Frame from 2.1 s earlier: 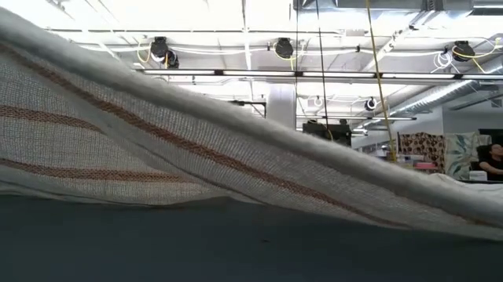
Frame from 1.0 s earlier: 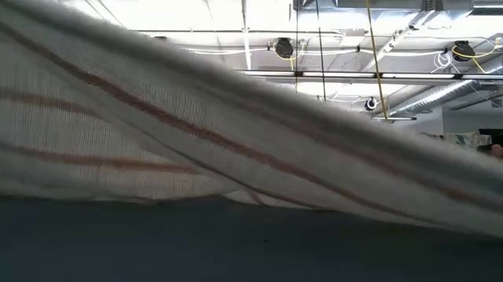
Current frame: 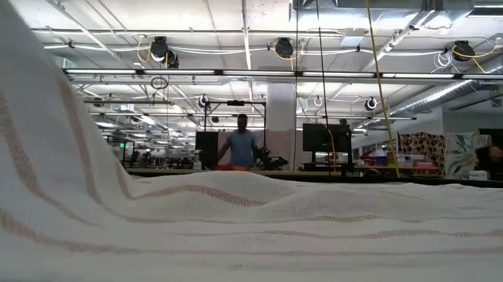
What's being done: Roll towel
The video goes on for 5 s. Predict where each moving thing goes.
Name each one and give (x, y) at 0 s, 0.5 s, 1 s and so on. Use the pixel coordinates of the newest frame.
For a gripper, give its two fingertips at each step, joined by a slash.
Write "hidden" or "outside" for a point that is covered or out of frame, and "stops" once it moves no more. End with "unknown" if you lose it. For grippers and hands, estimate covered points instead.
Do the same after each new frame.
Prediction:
white striped towel: (208, 205) (200, 200) (204, 192) (200, 192) (200, 192) (219, 192) (206, 179) (237, 170) (276, 160) (301, 159) (326, 158)
robot's left gripper: outside outside outside outside outside outside outside (77, 85)/(31, 96) (50, 137)/outside (78, 156)/(63, 164) (73, 155)/(69, 158)

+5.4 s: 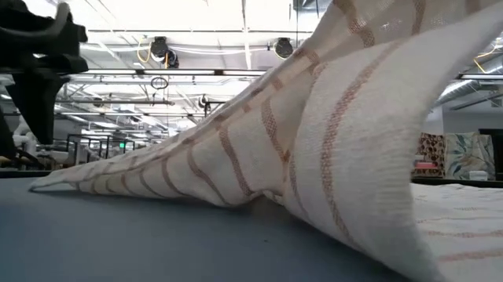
white striped towel: (346, 157) (358, 157) (373, 153) (381, 153) (381, 153) (381, 153) (381, 155) (369, 174) (368, 179) (366, 184) (359, 154)
robot's left gripper: (49, 144)/(10, 156) (57, 170)/(25, 190) (106, 147)/(94, 166) (118, 126)/(97, 137) (120, 141)/(95, 159) (121, 161)/(109, 170) (116, 151)/(115, 151) (91, 150)/(90, 150) (83, 150)/(82, 150) (83, 150)/(82, 150) (172, 72)/(172, 72)
robot's right gripper: outside outside outside outside outside outside outside outside outside outside (397, 22)/(397, 22)

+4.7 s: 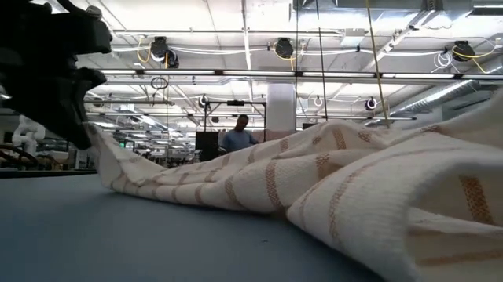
white striped towel: (365, 186) (355, 133) (335, 89) (283, 86) (248, 87) (233, 95) (242, 105) (245, 96) (213, 81) (220, 99) (255, 104)
robot's left gripper: (95, 144)/(94, 145) (205, 29)/(205, 29) outside outside outside outside outside outside outside outside outside
robot's right gripper: outside (364, 1)/(364, 1) outside outside outside outside outside outside outside outside outside

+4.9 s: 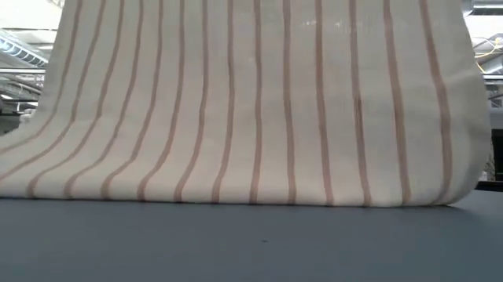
white striped towel: (255, 103) (248, 106) (218, 105) (218, 100) (240, 100) (250, 100) (251, 111) (251, 136) (242, 136) (249, 117) (251, 116)
robot's right gripper: outside outside outside outside outside outside outside outside (465, 23)/(465, 23) outside outside

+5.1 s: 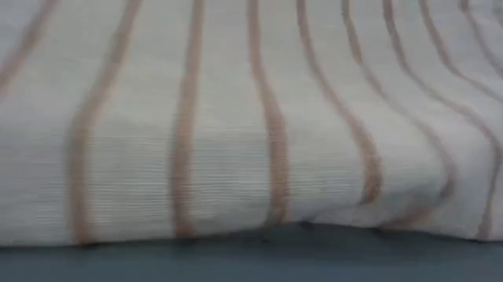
white striped towel: (251, 118) (251, 120) (250, 121) (238, 126) (218, 138) (208, 149) (208, 161) (219, 172) (229, 179) (232, 188) (234, 194)
robot's left gripper: outside outside outside outside outside outside (14, 56)/(14, 56) (31, 90)/(31, 90) (43, 111)/(44, 112) (47, 134)/(48, 135) (53, 145)/(54, 146)
robot's right gripper: outside outside outside (406, 11)/(406, 11) (373, 66)/(373, 66) (360, 95)/(360, 95) (355, 117)/(355, 117) (348, 118)/(348, 118) (346, 120)/(346, 120) (342, 147)/(342, 147) (344, 158)/(344, 158)

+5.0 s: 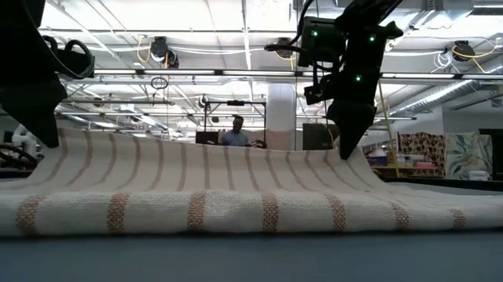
white striped towel: (234, 194) (232, 199) (243, 203) stops
robot's left gripper: (53, 145)/(54, 146) (64, 146)/(65, 147) (49, 165)/(54, 171) (48, 92)/(55, 90) (102, 100)/(105, 96) (112, 154)/(117, 153) (182, 142)/(188, 137) (214, 149)/(218, 143) (201, 188)/(205, 185) (209, 171)/(213, 165) (198, 188)/(202, 185)
robot's right gripper: (344, 158)/(344, 158) (353, 159)/(354, 156) (357, 128)/(359, 127) (352, 87)/(354, 92) (317, 79)/(320, 86) (323, 145)/(323, 146) (346, 180)/(346, 180) (347, 151)/(347, 151) (316, 166)/(316, 166) (310, 186)/(310, 186) (312, 188)/(312, 188)

